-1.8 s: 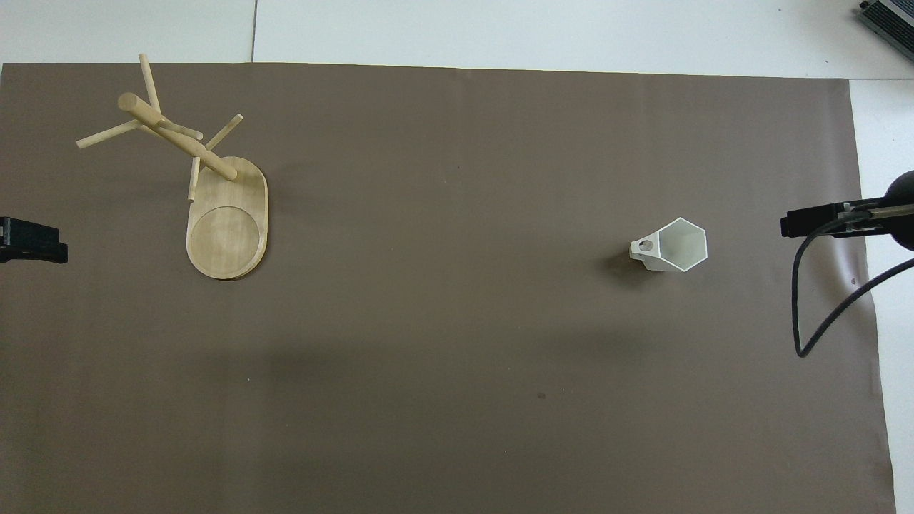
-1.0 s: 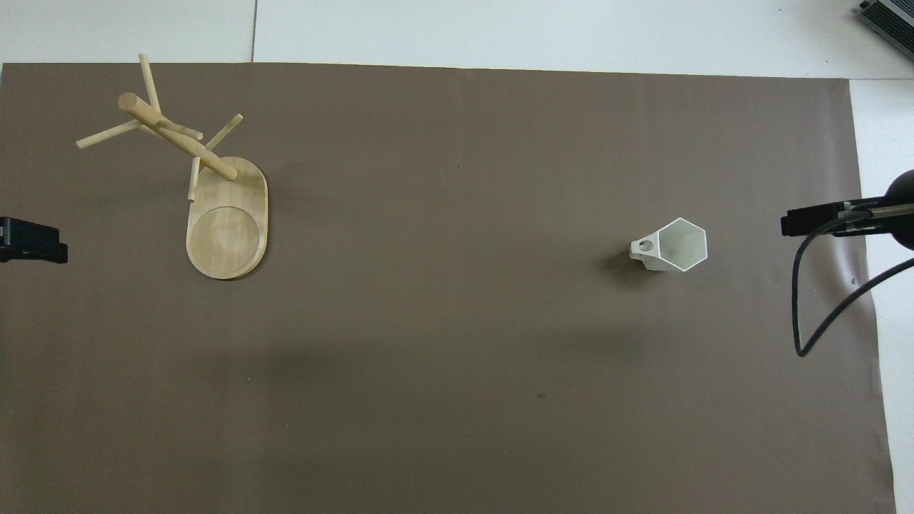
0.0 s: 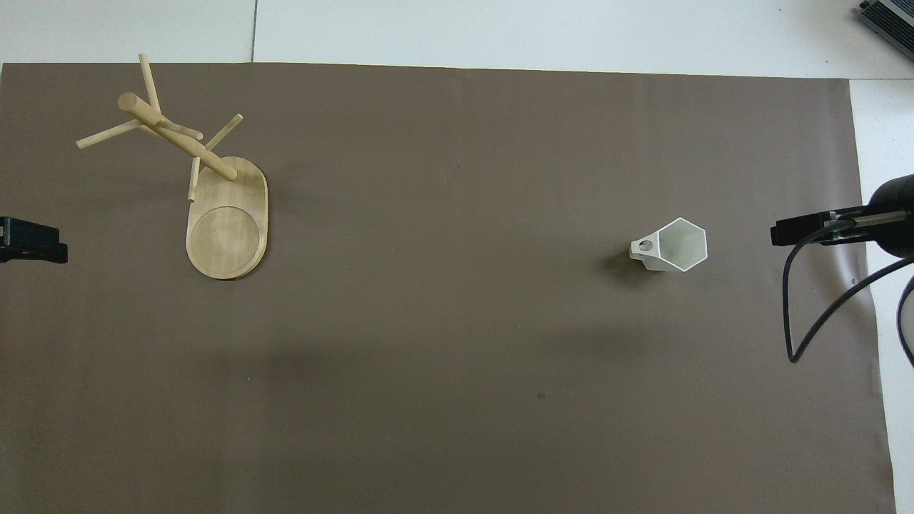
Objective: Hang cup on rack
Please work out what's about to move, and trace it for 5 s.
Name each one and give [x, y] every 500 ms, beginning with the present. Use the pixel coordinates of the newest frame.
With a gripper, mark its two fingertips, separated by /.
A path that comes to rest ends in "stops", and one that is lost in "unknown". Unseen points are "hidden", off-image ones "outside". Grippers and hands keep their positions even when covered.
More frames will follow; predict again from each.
robot's left gripper: [57, 253]/outside [57, 253]/outside [57, 253]/outside [57, 253]/outside [57, 253]/outside [77, 253]/outside [88, 259]/[10, 267] [132, 270]/[55, 270] [121, 272]/[42, 274] [127, 279]/[48, 289] [138, 284]/[64, 307]
robot's right gripper: [849, 227]/[776, 233] [805, 238]/[740, 246] [770, 224]/[712, 231] [751, 222]/[696, 229] [739, 231]/[686, 237] [735, 238]/[683, 243] [734, 239]/[682, 242] [726, 245]/[676, 246] [725, 246]/[675, 245] [720, 246]/[677, 245] [713, 246]/[681, 246]

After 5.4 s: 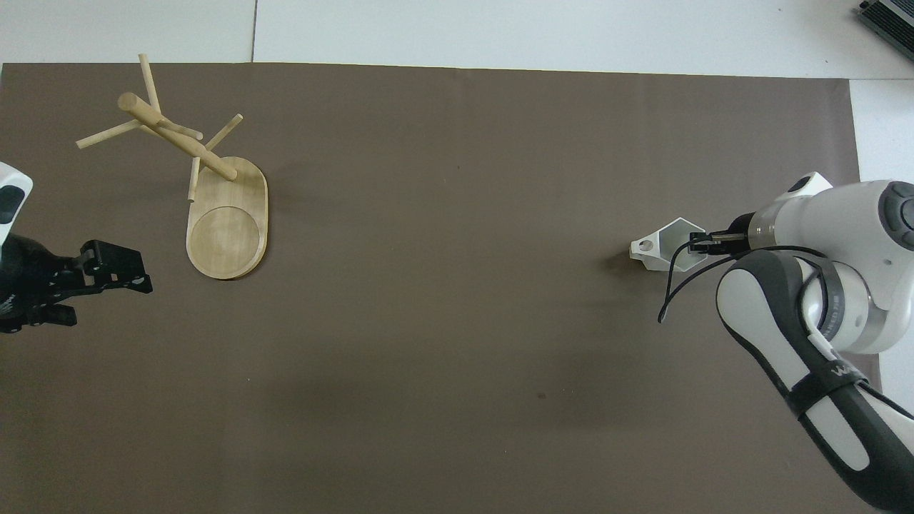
white faceted cup: [671, 247] [671, 247] [674, 245] [665, 222] [649, 195] [568, 173] [501, 191] [435, 208] [387, 197] [337, 210] [326, 223]
robot's left gripper: [143, 284]/[71, 315] [144, 286]/[72, 318] [144, 289]/[71, 311] [133, 298]/[58, 300] [134, 299]/[59, 314] [145, 308]/[83, 359] [165, 272]/[139, 348] [188, 221]/[191, 296] [190, 202]/[201, 276] [246, 203]/[256, 280] [250, 194]/[263, 274]
robot's right gripper: [704, 246]/[688, 246] [700, 246]/[691, 246] [698, 245]/[694, 245] [706, 235]/[703, 235] [683, 201]/[681, 201] [602, 179]/[600, 179] [539, 194]/[537, 194] [480, 210]/[478, 210] [436, 204]/[433, 203] [389, 214]/[386, 213] [375, 228]/[372, 227]

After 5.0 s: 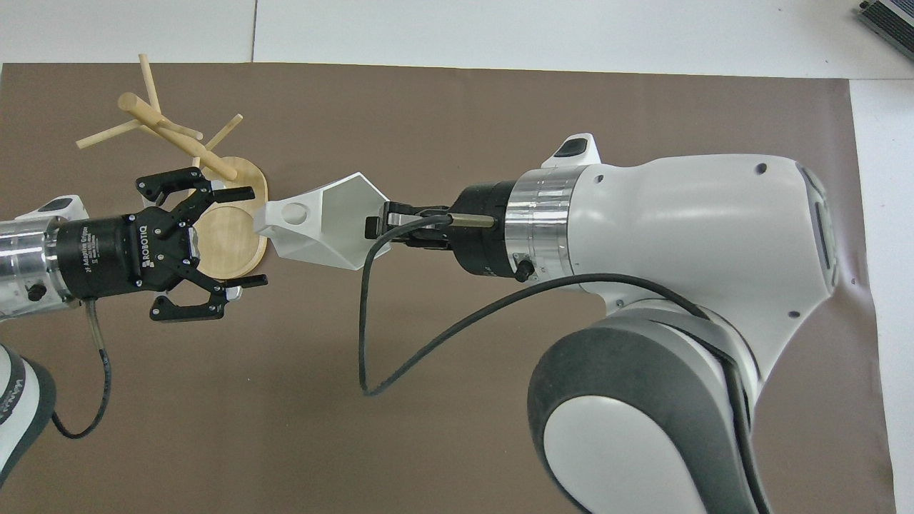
white faceted cup: [326, 223] [315, 226] [308, 227] [308, 227] [308, 227] [308, 225] [301, 212] [295, 202] [281, 191] [273, 179] [253, 174]
robot's left gripper: [250, 194]/[263, 274] [272, 194]/[286, 274] [288, 196]/[303, 277] [286, 195]/[301, 276] [292, 202]/[304, 266] [291, 201]/[303, 265] [282, 194]/[296, 255] [275, 197]/[291, 251] [258, 198]/[280, 237] [259, 196]/[293, 216] [233, 196]/[269, 207]
robot's right gripper: [375, 228]/[372, 227] [367, 230]/[364, 230] [358, 232]/[356, 232] [359, 232]/[356, 232] [360, 230]/[357, 230] [362, 231]/[354, 229] [375, 233]/[342, 227] [392, 229]/[349, 223] [474, 202]/[433, 198] [617, 195]/[577, 193] [727, 213]/[682, 216]

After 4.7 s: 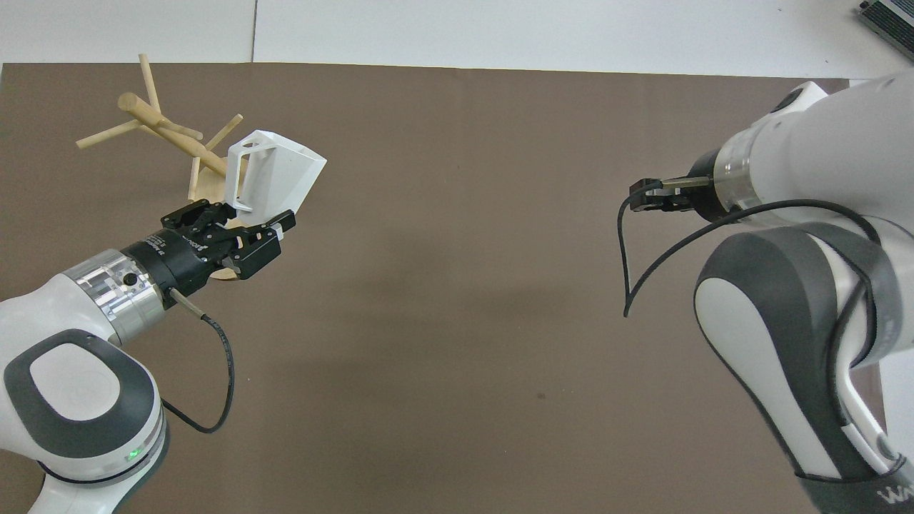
white faceted cup: [271, 177] [239, 171] [251, 160] [253, 150] [231, 131] [226, 130] [224, 130] [218, 129] [215, 129] [214, 131] [211, 135]
robot's left gripper: [253, 197]/[288, 214] [224, 195]/[260, 202] [236, 185]/[273, 189] [238, 176]/[275, 178] [220, 158]/[257, 158] [215, 157]/[251, 157] [214, 157]/[250, 156] [207, 156]/[243, 154] [204, 156]/[240, 155] [202, 156]/[239, 156] [196, 157]/[233, 157]
robot's right gripper: [669, 201]/[626, 200] [748, 225]/[702, 228] [780, 231]/[727, 233] [826, 225]/[749, 229] [857, 219]/[778, 219] [876, 221]/[797, 217] [902, 229]/[818, 224] [900, 226]/[817, 221] [899, 215]/[817, 210] [901, 215]/[820, 208] [908, 216]/[828, 208]

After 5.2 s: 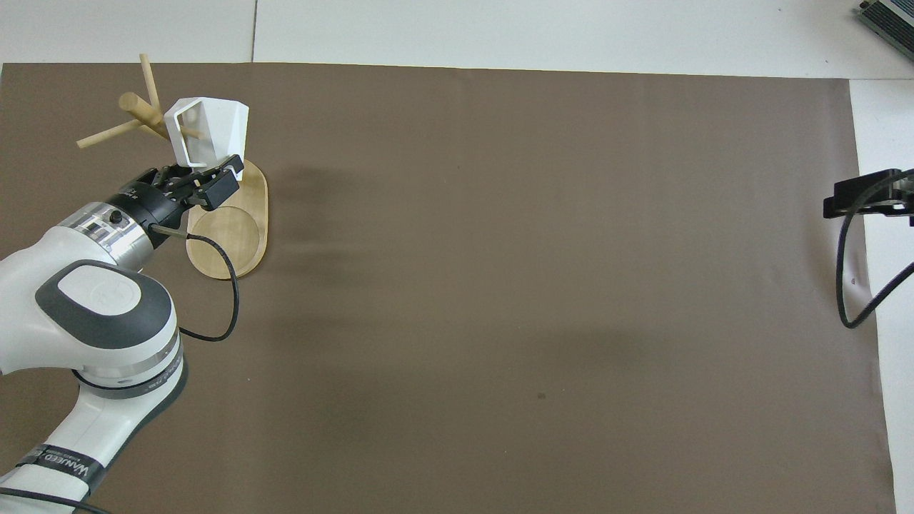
robot's left gripper: [194, 158]/[234, 158] [188, 159]/[237, 160] [191, 162]/[240, 164] [194, 178]/[244, 184] [205, 196]/[254, 211] [216, 218]/[261, 249] [218, 231]/[257, 277] [213, 232]/[235, 292] [211, 233]/[209, 297] [182, 240]/[156, 300] [148, 244]/[100, 294]
robot's right gripper: [909, 216]/[828, 208] [909, 216]/[828, 208] [908, 215]/[828, 208] [908, 215]/[828, 208] [908, 215]/[828, 208] [908, 215]/[827, 208] [908, 215]/[827, 208] [908, 215]/[827, 208] [905, 221]/[825, 213] [901, 227]/[820, 220] [897, 229]/[816, 222]

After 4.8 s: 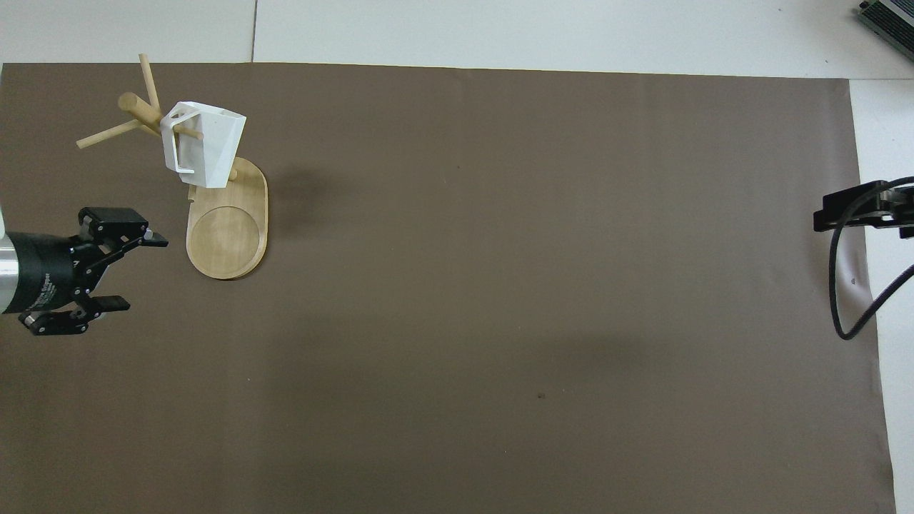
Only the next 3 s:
robot's left gripper: [159, 241]/[124, 299] [123, 256]/[58, 293] [116, 248]/[30, 261] [111, 259]/[25, 267] [110, 282]/[26, 280] [110, 283]/[27, 280] unknown

